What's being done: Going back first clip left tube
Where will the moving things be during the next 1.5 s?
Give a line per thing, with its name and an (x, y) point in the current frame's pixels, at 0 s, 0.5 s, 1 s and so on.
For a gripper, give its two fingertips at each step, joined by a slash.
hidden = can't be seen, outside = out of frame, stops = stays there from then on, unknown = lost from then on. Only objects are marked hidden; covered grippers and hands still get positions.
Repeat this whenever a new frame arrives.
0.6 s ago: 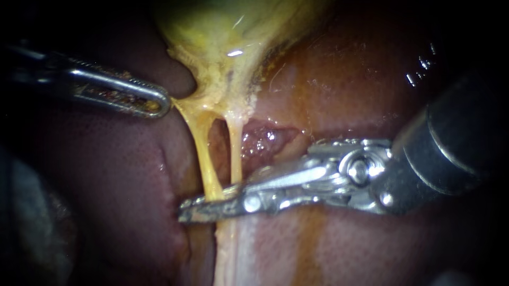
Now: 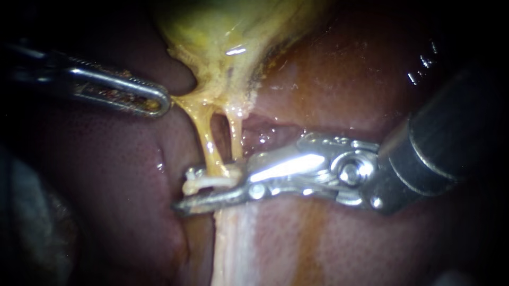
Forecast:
right gripper: (188, 173)/(174, 209) (212, 148)/(188, 188) (262, 138)/(258, 191) (299, 136)/(300, 189)

